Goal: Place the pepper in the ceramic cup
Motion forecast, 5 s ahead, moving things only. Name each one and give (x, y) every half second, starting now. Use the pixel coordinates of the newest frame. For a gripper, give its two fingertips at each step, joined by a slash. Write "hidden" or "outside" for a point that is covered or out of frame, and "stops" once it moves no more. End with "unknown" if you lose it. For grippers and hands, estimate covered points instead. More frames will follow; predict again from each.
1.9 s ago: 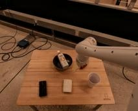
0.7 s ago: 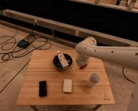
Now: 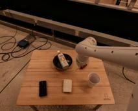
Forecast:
dark red pepper: (84, 65) (84, 65) (84, 65) (84, 65) (84, 65) (84, 65) (85, 65) (85, 65) (85, 66) (87, 64) (87, 64)
robot's right gripper: (74, 72)/(85, 64) (74, 71)/(86, 63) (74, 68)/(85, 62) (75, 67)/(87, 62) (78, 67)/(89, 63) (79, 66)/(90, 63) (81, 66)/(93, 64) (82, 66)/(94, 65) (81, 67)/(92, 65) (85, 67)/(89, 66) (86, 66)/(87, 66)

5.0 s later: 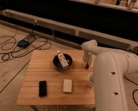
dark red pepper: (87, 64) (86, 62) (85, 61) (84, 59) (87, 62) (90, 66) (92, 69) (93, 72) (93, 74) (93, 75) (92, 76)
robot's right gripper: (86, 66)/(87, 66) (86, 66)/(87, 66) (84, 64)/(85, 64) (85, 63)/(85, 63) (87, 64)/(88, 64) (90, 68)/(91, 67) (93, 74)/(94, 74) (94, 78)/(95, 77) (91, 80)/(99, 77) (88, 81)/(101, 76) (88, 81)/(101, 76)

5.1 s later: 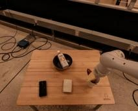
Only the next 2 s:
robot's right gripper: (88, 81)/(101, 76) (88, 81)/(101, 76) (89, 80)/(103, 75) (90, 79)/(104, 74) (92, 78)/(106, 74)

